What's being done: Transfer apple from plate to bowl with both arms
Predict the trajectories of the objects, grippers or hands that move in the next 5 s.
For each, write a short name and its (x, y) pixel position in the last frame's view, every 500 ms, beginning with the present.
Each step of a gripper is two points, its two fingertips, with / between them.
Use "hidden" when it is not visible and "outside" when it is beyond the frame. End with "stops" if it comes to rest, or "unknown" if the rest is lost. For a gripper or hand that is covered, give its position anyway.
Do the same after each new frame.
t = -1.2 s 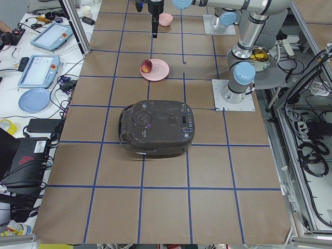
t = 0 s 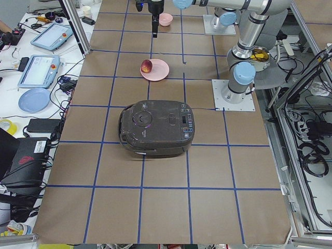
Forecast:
left gripper: (155, 37)/(155, 34) (155, 38)/(155, 34) (155, 39)/(155, 35) (153, 43)/(153, 39) (149, 50)/(149, 45) (145, 56)/(145, 51) (144, 61)/(145, 56) (144, 66)/(145, 61) (144, 71)/(145, 65) (144, 68)/(145, 62) (144, 65)/(145, 60)

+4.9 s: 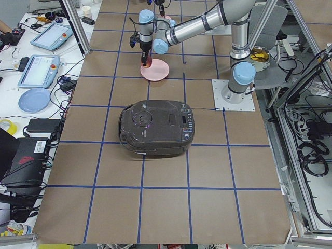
red apple: (147, 61) (148, 60) (150, 54) (155, 45) (159, 35) (164, 33) (166, 35) (166, 38) stops
small pink bowl: (164, 21) hidden hidden hidden (165, 41) stops
left gripper: (144, 65)/(145, 60) (145, 65)/(146, 59) (148, 58)/(149, 53) (154, 48)/(154, 43) (159, 39)/(159, 33) (165, 37)/(165, 32) (167, 39)/(167, 34) (167, 42)/(167, 36) (163, 43)/(163, 38) (158, 44)/(158, 39) (155, 44)/(155, 39)
right gripper: (164, 20)/(164, 18) (164, 29)/(164, 27) outside outside outside outside outside outside outside outside outside

